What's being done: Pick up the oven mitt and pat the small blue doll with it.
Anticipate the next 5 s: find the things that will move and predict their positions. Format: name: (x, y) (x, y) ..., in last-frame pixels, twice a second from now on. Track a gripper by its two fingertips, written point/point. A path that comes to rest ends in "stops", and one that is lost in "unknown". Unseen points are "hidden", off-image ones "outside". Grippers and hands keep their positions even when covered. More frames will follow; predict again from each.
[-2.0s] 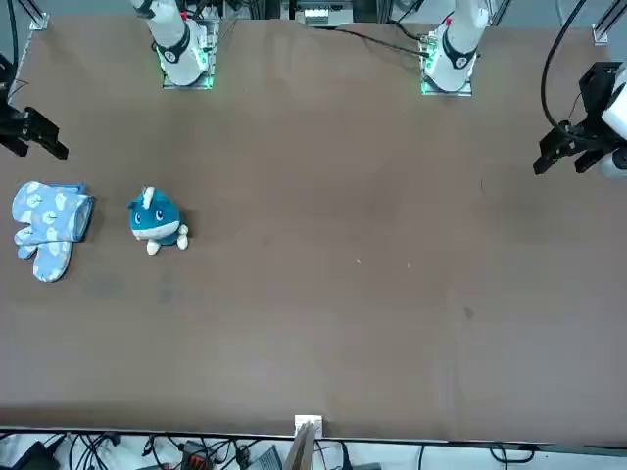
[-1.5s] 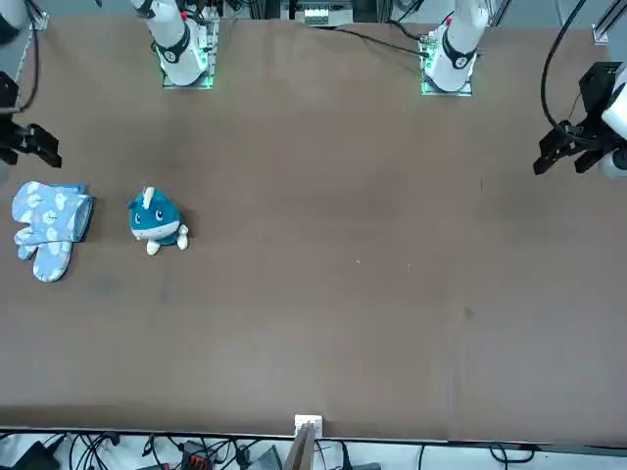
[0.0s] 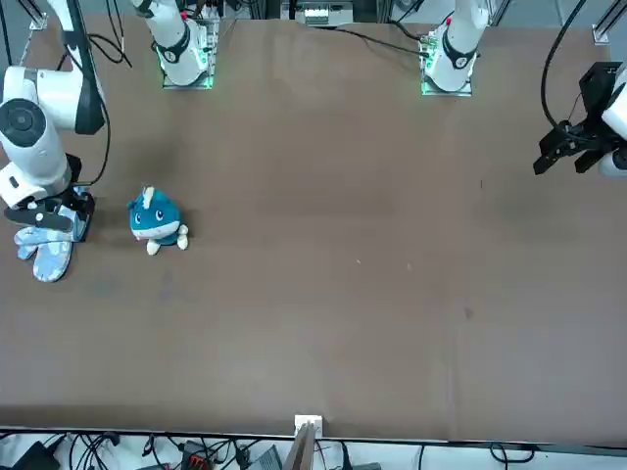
left gripper: (52, 209)/(91, 210) (52, 212)/(90, 214) (53, 214)/(89, 216) (56, 214)/(90, 219) (60, 215)/(90, 222) (70, 217)/(97, 224) (78, 216)/(94, 222) (81, 216)/(90, 220) (82, 217)/(88, 220) (82, 217)/(88, 220) (74, 218)/(80, 221)

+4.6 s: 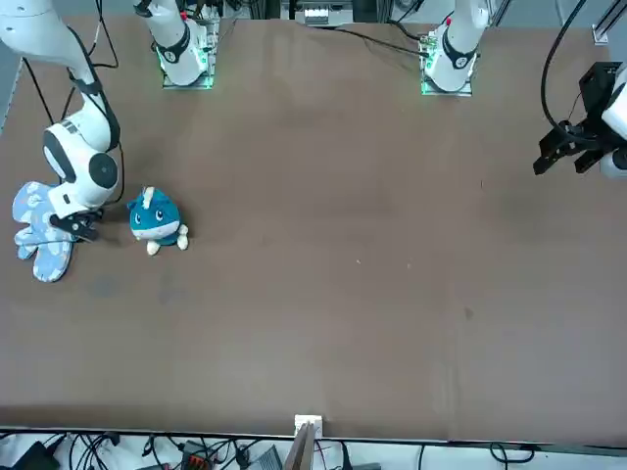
blue patterned oven mitt: (51, 213) (44, 217) (32, 222) (29, 217) (42, 204) (57, 191) (97, 204) (93, 234) (64, 224) (78, 212) (106, 222)
left gripper: (82, 217)/(88, 220) (69, 217)/(75, 220) (51, 214)/(57, 217) (30, 203)/(36, 206) (24, 190)/(29, 190) (33, 179)/(37, 176) (74, 200)/(78, 196) (72, 229)/(75, 225) (50, 223)/(54, 219) (60, 213)/(64, 210) (84, 226)/(88, 222)

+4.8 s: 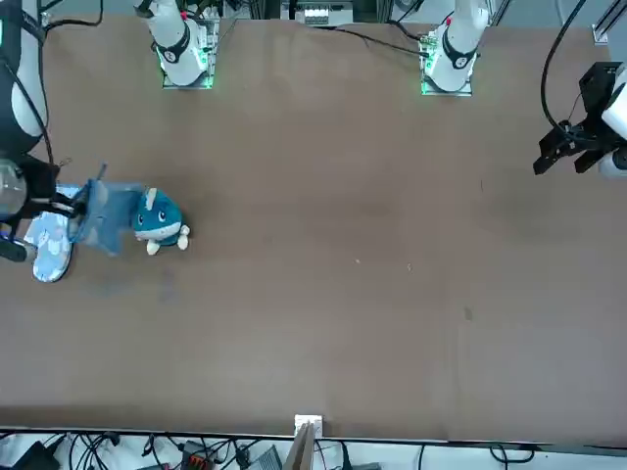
blue patterned oven mitt: (108, 211) (105, 233) (88, 219) (89, 210) (112, 224) (90, 231) (71, 219) (45, 207) (6, 204) (1, 209) (2, 219)
left gripper: (81, 212)/(85, 209) (86, 239)/(90, 235) (71, 223)/(75, 219) (74, 216)/(78, 212) (100, 228)/(104, 224) (77, 234)/(81, 231) (55, 225)/(59, 221) (23, 212)/(26, 209) outside outside (0, 199)/(5, 200)

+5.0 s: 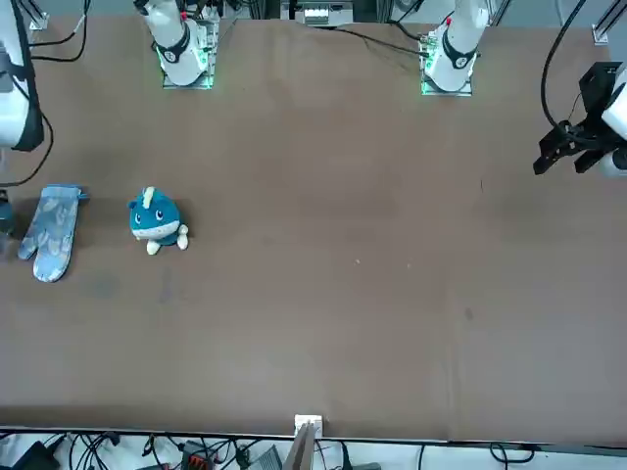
blue patterned oven mitt: (2, 219) (17, 229) (27, 229) (37, 229) (42, 229) stops
left gripper: (0, 199)/(5, 200) (39, 213)/(45, 214) (53, 217)/(60, 218) (67, 220)/(74, 221) (70, 224)/(86, 225) (62, 229)/(94, 229) (49, 239)/(88, 238) (39, 221)/(78, 223) (35, 198)/(75, 203) (30, 181)/(72, 185) (34, 169)/(76, 171)

